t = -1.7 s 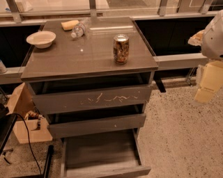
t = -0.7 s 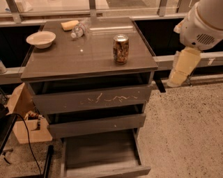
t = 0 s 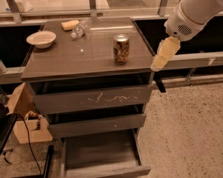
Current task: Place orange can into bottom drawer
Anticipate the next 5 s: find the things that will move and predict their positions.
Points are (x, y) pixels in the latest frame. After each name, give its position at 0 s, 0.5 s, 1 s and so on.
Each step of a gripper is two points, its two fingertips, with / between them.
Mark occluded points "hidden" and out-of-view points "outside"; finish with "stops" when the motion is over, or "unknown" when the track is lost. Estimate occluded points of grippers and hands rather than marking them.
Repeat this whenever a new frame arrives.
robot gripper with yellow fingers: (154, 69)/(155, 57) (147, 62)/(149, 52) (140, 55)/(143, 46) (136, 57)/(139, 47) (129, 58)/(133, 48) (122, 59)/(125, 49) (117, 59)/(120, 49) (115, 59)/(117, 49) (114, 57)/(116, 49) (115, 56)/(116, 48) (116, 55)/(116, 48)

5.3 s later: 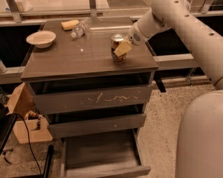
orange can: (118, 48) (120, 46) (124, 44) (128, 46) (126, 57) (121, 72) (119, 80) (118, 96) (118, 106) (117, 112) (116, 116)
robot gripper with yellow fingers: (116, 54)/(115, 47) (118, 52)/(117, 45) (122, 49)/(121, 42) (125, 53)/(125, 44) (123, 64)/(123, 55) (118, 80)/(119, 70) (116, 88)/(117, 78) (116, 103)/(116, 93) (115, 113)/(116, 103) (114, 119)/(115, 109) (114, 123)/(114, 113)

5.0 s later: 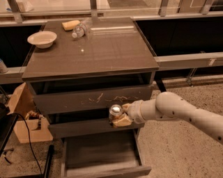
orange can: (116, 116) (115, 120) (114, 127) (114, 134) (112, 141) (112, 142) (112, 145) (112, 146) (113, 148) (114, 150) (114, 152)
robot gripper with yellow fingers: (114, 123)/(114, 113) (112, 127)/(113, 118) (112, 135)/(113, 125) (111, 141)/(112, 132) (109, 148)/(110, 139) (109, 149)/(110, 140) (110, 151)/(110, 143) (110, 152)/(110, 144) (111, 154)/(111, 146) (112, 156)/(112, 148) (112, 158)/(113, 150)

